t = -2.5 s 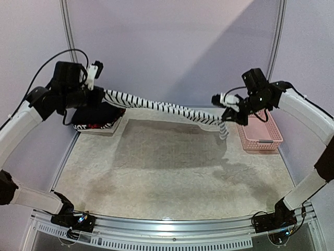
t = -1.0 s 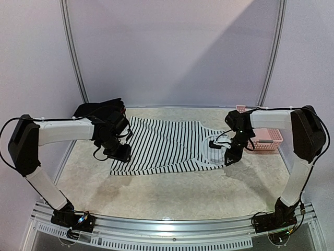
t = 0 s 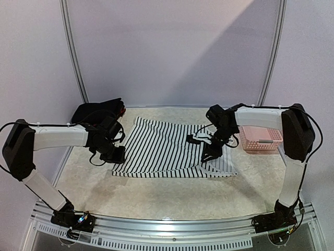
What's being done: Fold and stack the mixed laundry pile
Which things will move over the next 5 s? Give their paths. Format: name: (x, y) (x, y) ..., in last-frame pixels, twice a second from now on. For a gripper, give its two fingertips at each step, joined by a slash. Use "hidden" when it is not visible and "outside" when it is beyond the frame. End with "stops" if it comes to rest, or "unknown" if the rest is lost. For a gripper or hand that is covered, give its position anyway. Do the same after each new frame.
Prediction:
black and white striped tank top: (170, 150) (170, 150) (170, 150) (170, 150) (169, 153) (171, 159) (172, 162) (171, 161) stops
robot's left gripper: (121, 161)/(124, 162) (119, 169)/(124, 169) (120, 169)/(125, 169) (119, 170)/(124, 170) (119, 167)/(124, 168) (117, 167)/(122, 168) (118, 165)/(123, 165) (113, 178)/(119, 178) (109, 185)/(117, 186) (119, 157)/(127, 158) (114, 179)/(122, 180)
robot's right gripper: (202, 162)/(202, 158) (201, 171)/(201, 168) (201, 170)/(201, 169) (200, 169)/(201, 167) (200, 172)/(201, 172) (198, 208)/(195, 201) (215, 157)/(217, 152) (216, 148)/(219, 144) (209, 135)/(213, 131) (218, 152)/(221, 146) (236, 181)/(238, 175)

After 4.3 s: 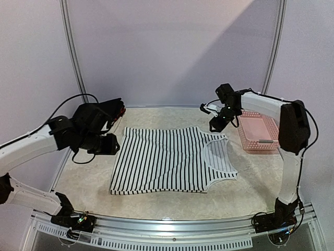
robot's left gripper: (110, 149)/(119, 149) (119, 166)/(127, 167) (111, 188)/(118, 189) (106, 177)/(114, 177) (109, 182)/(117, 180) (110, 193)/(117, 190) (111, 191)/(117, 188) (113, 187)/(115, 186) (113, 185)/(113, 185) (110, 190)/(110, 190) (105, 178)/(110, 176)
robot's right gripper: (211, 131)/(216, 126) (232, 177)/(234, 170) (240, 179)/(240, 178) (247, 179)/(248, 173) (230, 166)/(232, 159) (223, 167)/(225, 161) (223, 168)/(224, 162) (223, 169)/(224, 163) (223, 172)/(224, 166) (221, 171)/(223, 165) (218, 161)/(220, 155)

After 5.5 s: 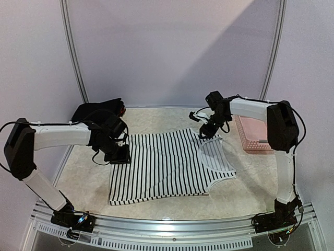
black and white striped tank top: (166, 165) (171, 165) (177, 166) (181, 166) (181, 167) (182, 168) (183, 166) (186, 164) (188, 161) stops
robot's left gripper: (124, 163)/(131, 162) (126, 163)/(132, 163) (128, 134)/(133, 133) (134, 140)/(139, 138) (134, 142)/(138, 141) (131, 147)/(134, 146) (129, 149)/(133, 148) (129, 121)/(135, 119) (133, 133)/(140, 131) (138, 127)/(144, 124) (144, 127)/(148, 125)
robot's right gripper: (201, 138)/(204, 134) (214, 146)/(217, 143) (215, 133)/(219, 129) (207, 137)/(210, 134) (199, 128)/(202, 124) (201, 137)/(201, 137) (205, 132)/(206, 132) (206, 134)/(209, 130) (209, 132)/(213, 128) (209, 127)/(213, 123) (216, 129)/(220, 125)

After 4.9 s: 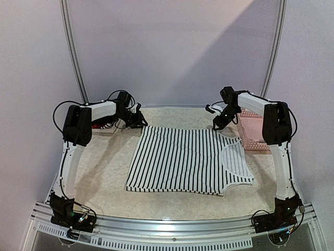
black and white striped tank top: (188, 161) (188, 161) (184, 159) (183, 158) (182, 158) (182, 158) (181, 158) (180, 158) (178, 158) stops
robot's left gripper: (144, 127)/(147, 125) (145, 128)/(145, 128) (138, 126)/(139, 126) (139, 123)/(139, 123) (139, 123)/(139, 123) (139, 127)/(139, 127) (134, 116)/(134, 116) (131, 121)/(131, 121) (130, 128)/(130, 128) (130, 131)/(130, 131) (129, 135)/(129, 135)
robot's right gripper: (215, 129)/(219, 125) (216, 129)/(220, 126) (211, 128)/(214, 125) (209, 129)/(212, 127) (208, 129)/(210, 127) (208, 128)/(208, 128) (203, 124)/(203, 123) (206, 125)/(206, 124) (209, 130)/(209, 130) (210, 137)/(210, 136) (210, 142)/(210, 141)

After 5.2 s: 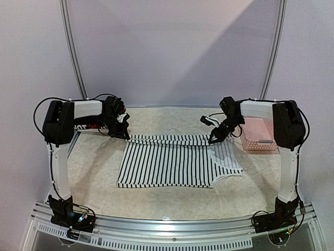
robot's left gripper: (129, 139)/(129, 139) (127, 138)/(127, 138) (124, 144)/(127, 144) (124, 125)/(130, 124) (135, 140)/(138, 140) (130, 149)/(134, 149) (136, 136)/(140, 135) (134, 149)/(137, 148) (127, 155)/(131, 155) (128, 139)/(133, 139) (135, 140)/(140, 139)
robot's right gripper: (210, 142)/(210, 142) (211, 144)/(211, 144) (210, 151)/(211, 149) (216, 130)/(219, 127) (226, 141)/(228, 139) (227, 143)/(231, 140) (209, 136)/(212, 133) (205, 152)/(207, 149) (210, 160)/(211, 158) (208, 148)/(211, 142) (207, 158)/(210, 153)

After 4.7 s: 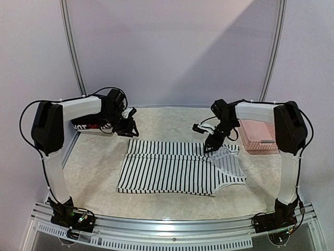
black and white striped tank top: (179, 167) (179, 167) (181, 168) (181, 168) (181, 168) (178, 165) (173, 156) stops
robot's left gripper: (133, 136)/(139, 136) (135, 143)/(141, 142) (134, 147)/(139, 146) (137, 137)/(142, 138) (140, 145)/(144, 145) (135, 144)/(138, 143) (131, 134)/(135, 133) (120, 121)/(125, 127) (114, 160)/(115, 170) (117, 170)/(117, 178) (119, 172)/(119, 179)
robot's right gripper: (205, 152)/(207, 147) (209, 160)/(211, 156) (212, 162)/(213, 160) (216, 154)/(217, 149) (226, 146)/(228, 143) (226, 148)/(228, 145) (217, 139)/(220, 135) (215, 140)/(218, 132) (206, 177)/(205, 168) stops

